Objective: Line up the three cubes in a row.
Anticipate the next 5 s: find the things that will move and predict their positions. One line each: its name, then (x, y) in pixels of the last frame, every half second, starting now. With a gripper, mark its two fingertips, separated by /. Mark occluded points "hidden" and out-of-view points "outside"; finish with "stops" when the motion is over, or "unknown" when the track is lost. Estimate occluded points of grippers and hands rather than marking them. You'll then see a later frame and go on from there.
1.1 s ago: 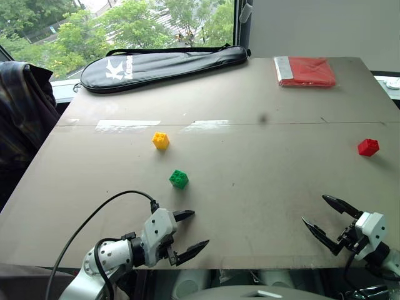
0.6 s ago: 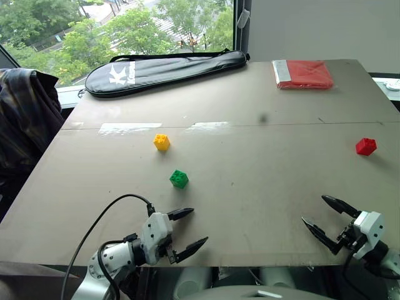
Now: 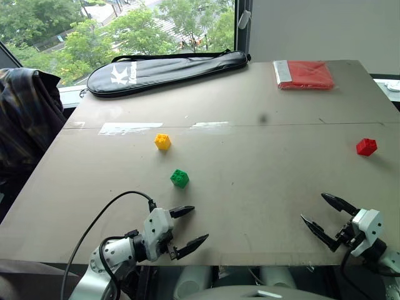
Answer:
red cube: (366, 147) (367, 147) (366, 145) (349, 153) (311, 176) (287, 184) (276, 179) (277, 179) stops
green cube: (179, 179) (179, 179) hidden hidden (173, 179) hidden hidden hidden (177, 178) (179, 178) (198, 181)
yellow cube: (162, 142) (161, 142) (156, 142) (153, 142) (153, 142) (153, 141) (153, 141) (154, 140) (158, 139) stops
left gripper: (195, 207)/(209, 234) (207, 192)/(220, 220) (231, 165)/(242, 197) (237, 164)/(247, 197) (229, 174)/(237, 207) (221, 176)/(227, 210) (218, 175)/(226, 208) (204, 174)/(219, 202) (149, 172)/(178, 184) (165, 176)/(186, 184) (194, 178)/(207, 186)
right gripper: (321, 194)/(301, 214) (346, 169)/(322, 180) (372, 143)/(352, 144) (354, 149)/(341, 152) (314, 170)/(303, 180) (286, 175)/(284, 192) (273, 169)/(275, 188) (279, 167)/(283, 197) (300, 181)/(304, 216) (297, 179)/(298, 216) (300, 182)/(295, 217)

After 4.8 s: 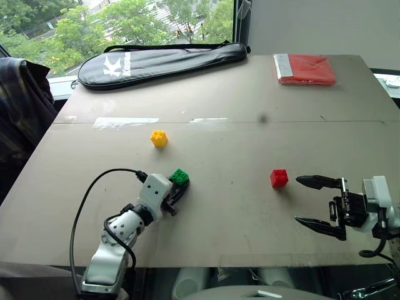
green cube: (179, 178) (223, 182) (249, 178) (251, 176) (248, 177) (251, 177) stops
yellow cube: (159, 139) (158, 139) (158, 139) (160, 138) (155, 140) (160, 138) (159, 139) (160, 138) (181, 149) (207, 164) (229, 175)
left gripper: (173, 178)/(189, 182) (222, 177)/(230, 190) (248, 173)/(254, 187) (250, 171)/(254, 186) (242, 167)/(246, 194) (173, 151)/(194, 165) (151, 142)/(173, 146) (152, 138)/(175, 141) (176, 148)/(192, 154) (204, 161)/(213, 170) (229, 170)/(231, 182)
right gripper: (296, 179)/(294, 217) (306, 186)/(297, 219) (313, 191)/(299, 221) (313, 189)/(298, 218) (312, 188)/(298, 219) (307, 171)/(294, 203) (303, 166)/(292, 197) (305, 159)/(290, 187) (308, 161)/(293, 189) (311, 167)/(296, 195) (314, 173)/(298, 201)

